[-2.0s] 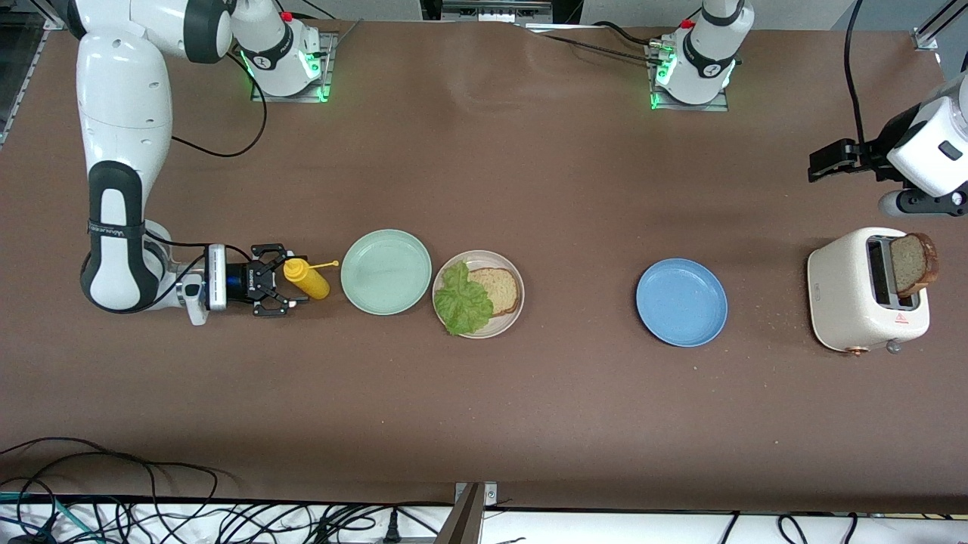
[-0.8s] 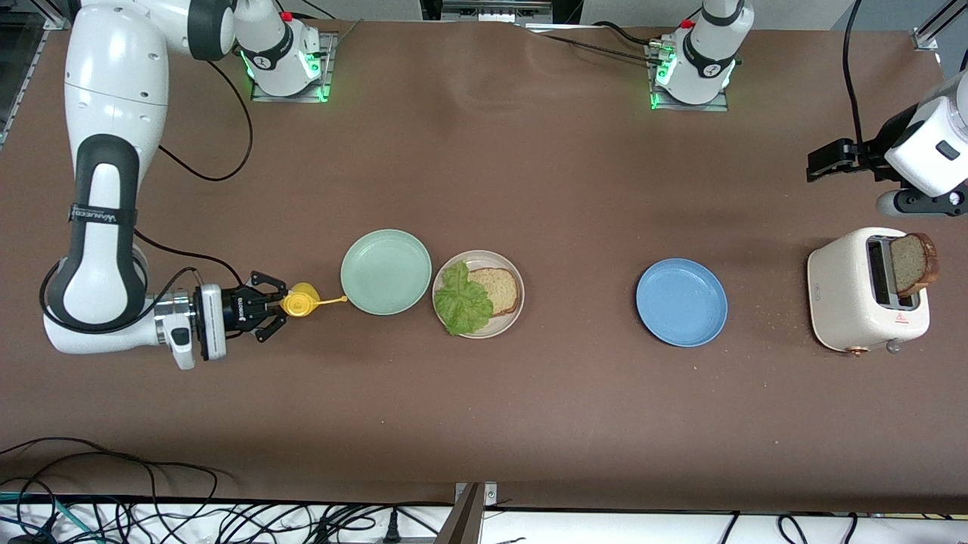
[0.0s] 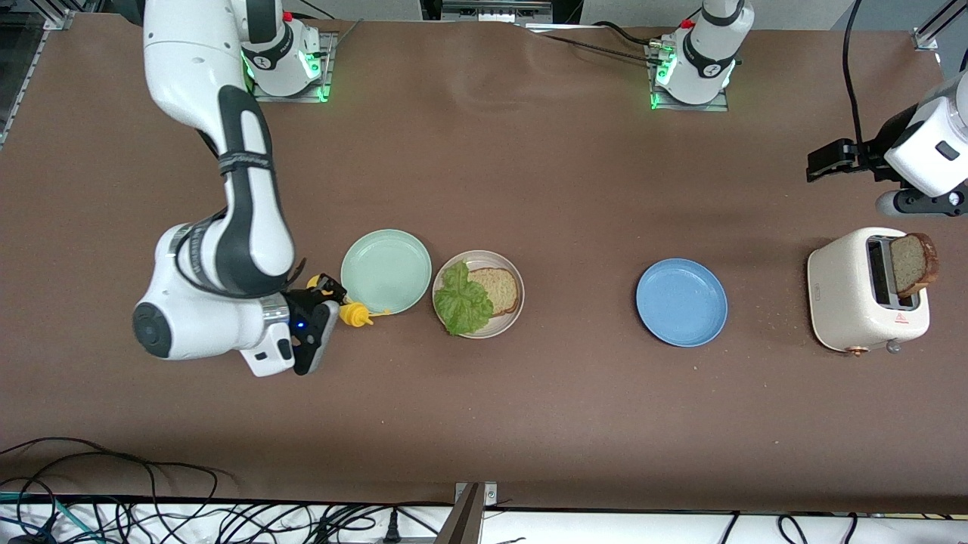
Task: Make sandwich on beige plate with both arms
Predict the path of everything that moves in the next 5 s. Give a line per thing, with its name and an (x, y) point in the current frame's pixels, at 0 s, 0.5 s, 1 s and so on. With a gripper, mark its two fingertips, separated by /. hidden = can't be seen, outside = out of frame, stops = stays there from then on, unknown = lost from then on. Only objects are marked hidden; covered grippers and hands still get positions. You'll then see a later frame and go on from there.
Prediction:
yellow mustard bottle: (337, 301) (354, 279) (375, 259) (385, 253) (374, 254) hidden (275, 252) (279, 267) (286, 279) stops
robot's left gripper: (810, 175)/(872, 174) (811, 175)/(873, 174) (811, 175)/(873, 174) (811, 175)/(873, 174) (811, 175)/(873, 174) (812, 175)/(874, 174) (811, 176)/(873, 175) (837, 190)/(898, 184) (877, 213)/(940, 212) (902, 244)/(962, 244) (906, 260)/(962, 260)
robot's right gripper: (347, 306)/(349, 304) (361, 291)/(363, 289) (396, 267)/(397, 264) (391, 267)/(393, 265) (388, 269)/(389, 266) (351, 256)/(353, 254) (311, 249)/(312, 246) (276, 271)/(276, 268) (304, 282)/(304, 279) (297, 281)/(297, 278) (294, 273)/(294, 270)

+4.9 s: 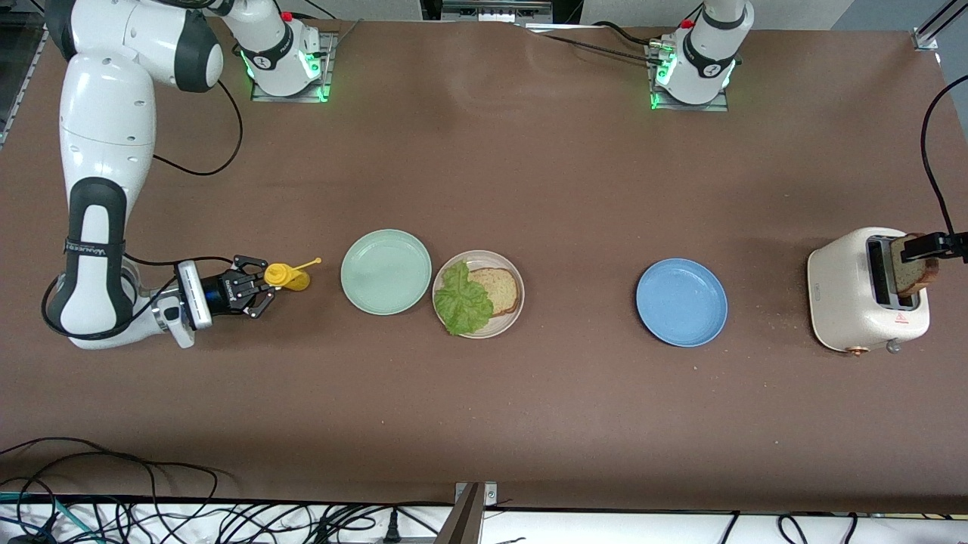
toast slice with brown crust: (912, 264) (912, 264) (912, 264) (919, 268) (926, 272) (879, 271) (763, 267) (674, 263) (658, 261) (624, 253) (612, 255)
robot's left gripper: (905, 258)/(963, 258) (899, 259)/(952, 260) (902, 259)/(935, 260) (913, 261)/(920, 261) (933, 263)/(938, 264) (924, 258)/(930, 259) (762, 261)/(765, 262) (691, 260)/(694, 262) (676, 258)/(679, 259) (639, 249)/(642, 250) (624, 248)/(627, 249)
robot's right gripper: (294, 275)/(293, 272) (303, 274)/(302, 271) (308, 275)/(307, 272) (308, 284)/(303, 265) (286, 295)/(275, 255) (229, 297)/(218, 254) (206, 299)/(200, 258) (184, 308)/(203, 276) (137, 294)/(177, 270) (100, 260)/(150, 239) (76, 221)/(133, 204)

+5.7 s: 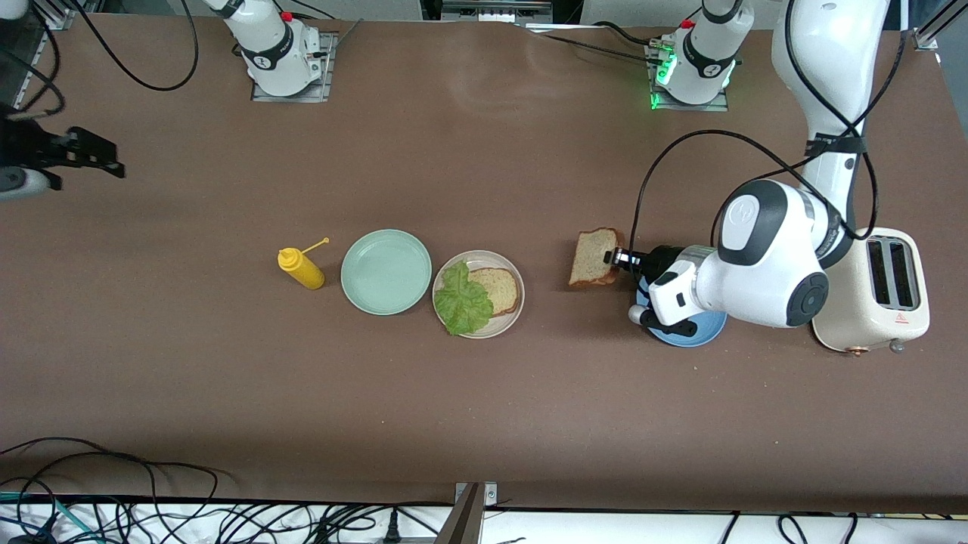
toast slice with brown crust: (596, 258) (563, 268) (530, 278) (497, 287) (480, 292) (467, 289) (467, 289) (473, 292) (479, 296) stops
robot's left gripper: (607, 255)/(610, 256) (567, 256)/(570, 257) (528, 264)/(531, 264) (512, 285)/(515, 284) (494, 293)/(496, 292) (480, 286)/(482, 286) (477, 287)/(479, 287) (481, 293)/(491, 291) (488, 300)/(515, 295) (515, 319)/(543, 314) (559, 333)/(592, 332)
robot's right gripper: (62, 184)/(121, 173) (14, 170)/(77, 165) (28, 159)/(91, 160) (33, 160)/(97, 160) (35, 159)/(99, 159) (38, 171)/(103, 170) (41, 174)/(105, 174) (48, 174)/(109, 174) (47, 174)/(107, 174) (49, 175)/(109, 174) (59, 176)/(117, 175)

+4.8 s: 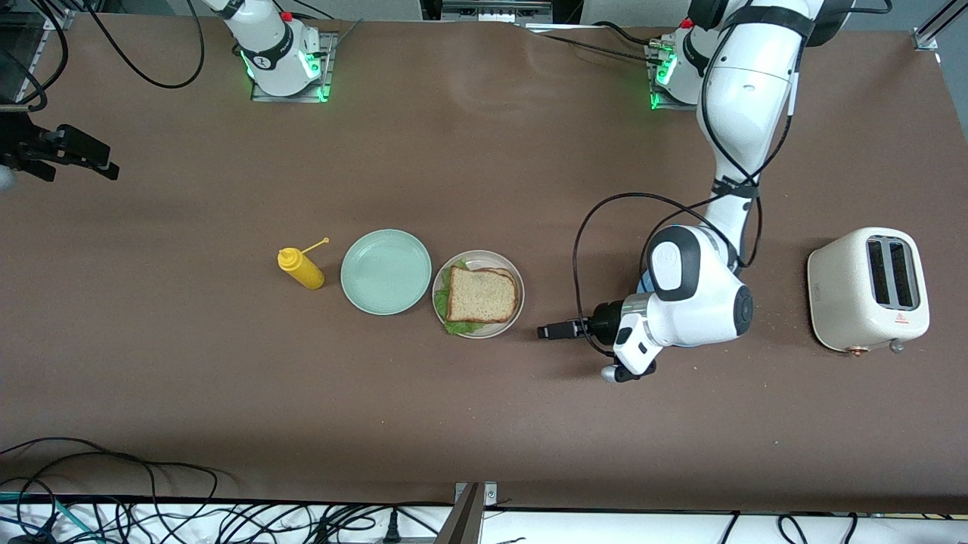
robot's left gripper: (540, 331)/(570, 327) (581, 336)/(618, 337) (615, 320)/(656, 324) (643, 303)/(687, 309) (659, 285)/(705, 291) (688, 266)/(737, 272) (716, 259)/(770, 264) (781, 238)/(841, 238) (811, 191)/(874, 192) (815, 154)/(879, 158) (815, 159)/(878, 162)

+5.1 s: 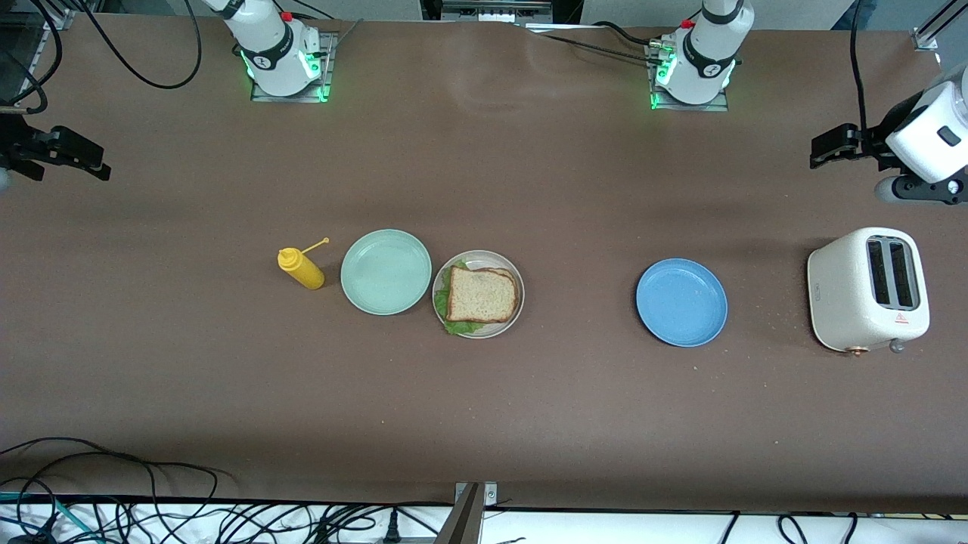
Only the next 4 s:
robot's right gripper: (43, 175)/(105, 175) (43, 174)/(104, 175) (27, 173)/(90, 175) stops

